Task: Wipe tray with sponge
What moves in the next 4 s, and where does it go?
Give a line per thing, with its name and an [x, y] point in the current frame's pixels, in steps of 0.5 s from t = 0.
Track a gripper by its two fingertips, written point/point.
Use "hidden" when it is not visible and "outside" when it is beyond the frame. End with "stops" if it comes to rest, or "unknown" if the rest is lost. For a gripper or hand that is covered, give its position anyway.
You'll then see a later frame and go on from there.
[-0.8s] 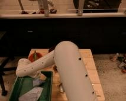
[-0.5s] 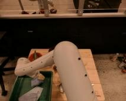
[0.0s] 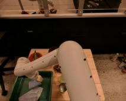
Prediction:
blue-grey sponge: [35, 84] [41, 82] [38, 81] [39, 83] [41, 82] [39, 82] [39, 83] [38, 84] [38, 82]
robot's right gripper: [39, 79]/[39, 79] [46, 78]/[45, 77] [43, 77]/[42, 76] [40, 79]/[39, 79] [46, 78]/[45, 78] [44, 77]/[43, 77] [41, 79]/[40, 79] [44, 79]/[44, 79] [43, 78]/[43, 78]

